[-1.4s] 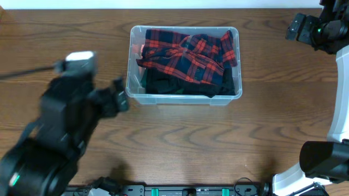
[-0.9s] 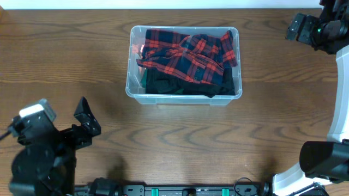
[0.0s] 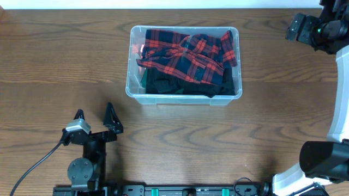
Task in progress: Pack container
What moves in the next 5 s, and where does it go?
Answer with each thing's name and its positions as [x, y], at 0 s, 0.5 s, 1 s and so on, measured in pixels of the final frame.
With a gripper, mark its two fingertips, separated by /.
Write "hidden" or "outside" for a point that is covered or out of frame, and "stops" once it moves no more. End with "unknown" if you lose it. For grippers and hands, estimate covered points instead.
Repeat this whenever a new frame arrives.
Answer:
robot's right gripper: [290, 30]/[320, 41] [290, 30]/[320, 41] [290, 30]/[320, 41] [290, 30]/[320, 41] [290, 30]/[321, 40] [294, 43]/[334, 44] [256, 102]/[290, 90] [246, 109]/[277, 102] [249, 111]/[279, 108] stops

